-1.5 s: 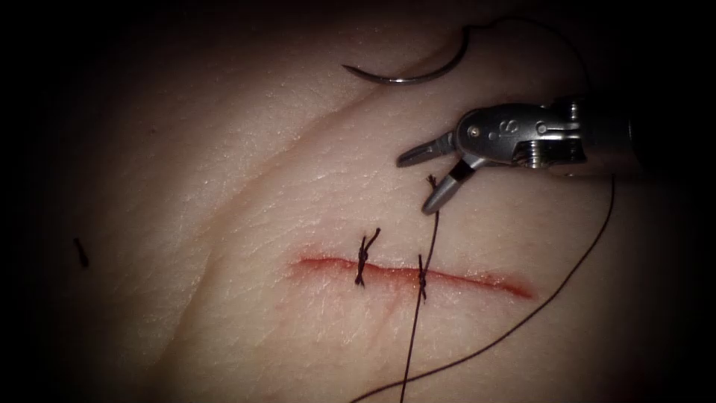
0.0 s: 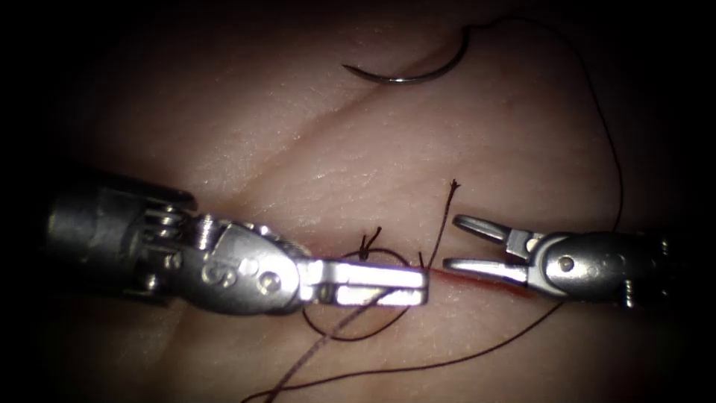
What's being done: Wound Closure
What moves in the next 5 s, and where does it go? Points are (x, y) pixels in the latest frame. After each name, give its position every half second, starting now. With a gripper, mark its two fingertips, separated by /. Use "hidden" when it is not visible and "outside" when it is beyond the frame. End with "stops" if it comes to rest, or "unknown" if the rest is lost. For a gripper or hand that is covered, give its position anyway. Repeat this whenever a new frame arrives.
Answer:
long black suture thread: (464, 257) (439, 250) (413, 243) (400, 235) (399, 225) (412, 223) (430, 237) (438, 253) (442, 263) stops
short black thread end piece: (451, 201) (451, 201) (451, 201) (451, 201) (451, 201) (451, 201) (458, 209) (471, 218) (472, 214) stops
left gripper: (426, 279)/(425, 297) (385, 247)/(383, 264) (344, 214)/(341, 231) (319, 182)/(317, 197) (311, 162)/(309, 175) (324, 186)/(322, 197) (363, 255)/(360, 266) (407, 317)/(404, 329) (442, 335)/(439, 349) (459, 321)/(457, 334) (474, 310)/(471, 323)
right gripper: (454, 221)/(443, 264) (357, 241)/(350, 271) (259, 262)/(257, 277) (227, 276)/(227, 287) (247, 283)/(248, 295) (307, 270)/(307, 285) (402, 226)/(395, 269) (455, 197)/(435, 265) (457, 204)/(432, 258) (474, 212)/(452, 257) (486, 215)/(465, 252)

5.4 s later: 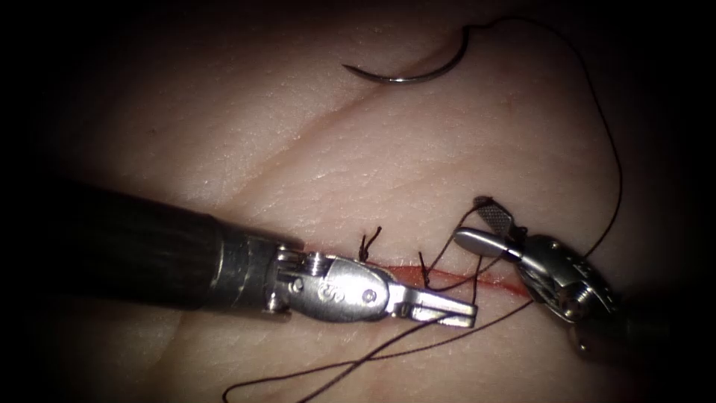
long black suture thread: (450, 263) (450, 263) (438, 235) (425, 207) (424, 190) (424, 176) (425, 162) (423, 163) (417, 171) (413, 182) (422, 197)
short black thread end piece: (473, 212) (472, 214) (471, 230) (470, 245) (460, 268) (447, 292) (434, 316) (441, 324) (454, 326) (467, 326) (471, 324)
left gripper: (475, 310)/(473, 324) (471, 308)/(469, 320) (434, 213)/(433, 224) (397, 118)/(397, 129) outside outside outside outside outside (373, 30)/(376, 45) (419, 60)/(421, 81)
right gripper: (477, 200)/(455, 234) (454, 200)/(451, 208) (454, 217)/(450, 226) (453, 234)/(449, 243) (443, 256)/(438, 265) (430, 280)/(426, 289) (417, 303)/(413, 312) (425, 312)/(420, 321) (440, 283)/(423, 318) (447, 244)/(421, 306) (421, 212)/(398, 270)

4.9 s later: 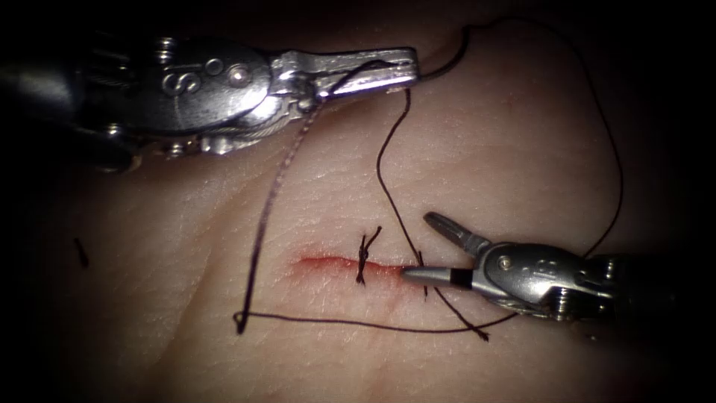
long black suture thread: (421, 195) (425, 206) (432, 217) (434, 223) (433, 231) (432, 235) (453, 246) (458, 257) (400, 255) (364, 230) (349, 222)
short black thread end piece: (471, 325) (471, 324) (473, 324) (475, 320) (485, 308) stops
left gripper: (415, 56)/(417, 77) (435, 75)/(437, 97) (460, 90)/(463, 115) (475, 101)/(476, 126) (480, 107)/(482, 133) (447, 140)/(448, 163) (337, 282)/(337, 296) (236, 359)/(232, 402) (164, 181)/(153, 357) (101, 74)/(110, 219) outside
right gripper: (425, 215)/(403, 273) (404, 201)/(377, 259) (391, 197)/(365, 253) (380, 195)/(354, 251) (375, 204)/(354, 251) (386, 227)/(381, 242) (473, 234)/(458, 274) (536, 240)/(514, 301) (513, 246)/(491, 305) (512, 250)/(490, 309) (522, 255)/(499, 315)

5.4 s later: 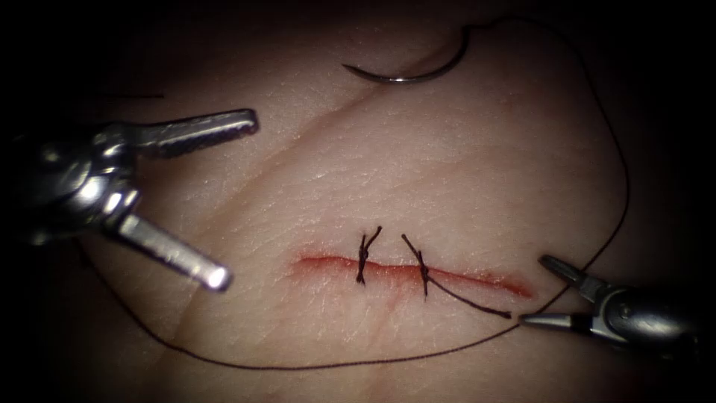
short black thread end piece: (489, 310) (489, 310) (489, 310) (489, 310) (490, 309) (490, 309) (493, 304) (460, 317) (447, 322) (441, 320) (431, 321)
left gripper: (256, 120)/(227, 282) (478, 258)/(486, 354) (497, 273)/(510, 329) (497, 270)/(507, 314) (503, 277)/(511, 318) (507, 285)/(512, 322) (512, 294)/(515, 309) (479, 305)/(481, 317) (465, 309)/(468, 322) (460, 308)/(462, 320) (450, 309)/(452, 321)
right gripper: (540, 260)/(518, 320) (559, 255)/(539, 317) (566, 247)/(545, 310) (565, 247)/(544, 310) (563, 247)/(540, 308) (561, 246)/(539, 308) (560, 246)/(539, 308) (528, 236)/(518, 301) (468, 247)/(461, 310) (418, 260)/(414, 320) (365, 270)/(380, 321)

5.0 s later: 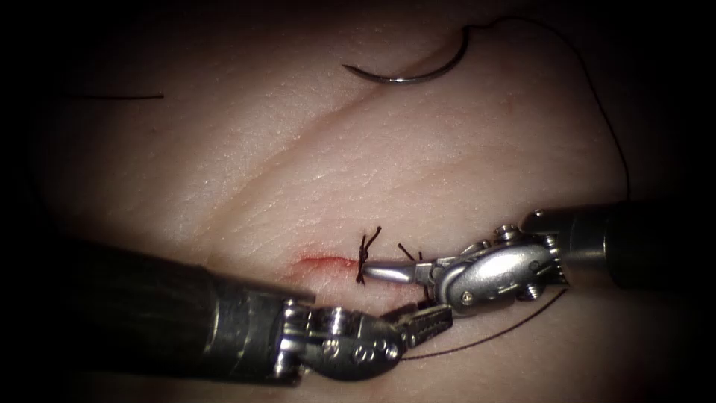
long black suture thread: (349, 222) (349, 222) (347, 223) (344, 228) (342, 233) (342, 236) (342, 237) (342, 237) (341, 237) (334, 234) (328, 231)
short black thread end piece: (431, 321) (432, 329) (345, 281) hidden hidden (215, 185) stops
left gripper: (450, 309)/(452, 321) (455, 319)/(458, 331) (368, 273)/(371, 286) (296, 195)/(299, 205) (252, 155)/(261, 181) (219, 157)/(237, 211) (249, 129)/(267, 193) (320, 82)/(332, 142) (378, 46)/(384, 100) (380, 57)/(382, 93) (382, 67)/(380, 85)
right gripper: (365, 270)/(380, 321) (362, 296)/(364, 306) (442, 257)/(441, 308) (511, 239)/(507, 306) (537, 239)/(529, 304) (537, 241)/(528, 306) (547, 249)/(536, 316) (565, 260)/(550, 331) (577, 272)/(561, 346) (571, 282)/(555, 355) (564, 292)/(549, 364)

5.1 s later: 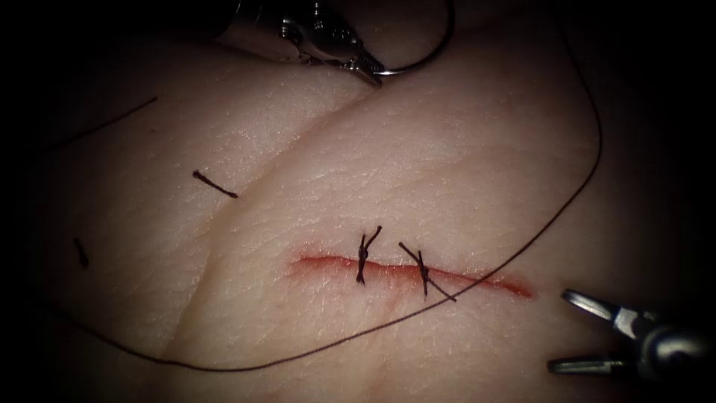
curved suture needle: (416, 59) (455, 128) (494, 197) (495, 218) (496, 227) (499, 234) (505, 236) (521, 233) (516, 248) (501, 244) (496, 240)
long black suture thread: (327, 231) (340, 244) (352, 257) (354, 257) (357, 257) (359, 258) (361, 261) (365, 267) (365, 272) (365, 275) (358, 275)
left gripper: (383, 69)/(379, 84) (413, 140)/(412, 159) (443, 212)/(444, 234) (440, 225)/(445, 231) (440, 230)/(445, 237) (443, 235)/(449, 241) (443, 238)/(447, 250) (444, 233)/(446, 288) (462, 212)/(467, 343) (483, 166)/(478, 256) (464, 178)/(465, 247)
right gripper: (563, 294)/(548, 366) (586, 234)/(570, 299) (609, 174)/(592, 233) (568, 152)/(551, 204) (541, 161)/(526, 215) (524, 166)/(511, 221) (532, 166)/(524, 214) (550, 186)/(549, 206) (552, 201)/(551, 226) (528, 206)/(531, 232) (525, 204)/(526, 229)

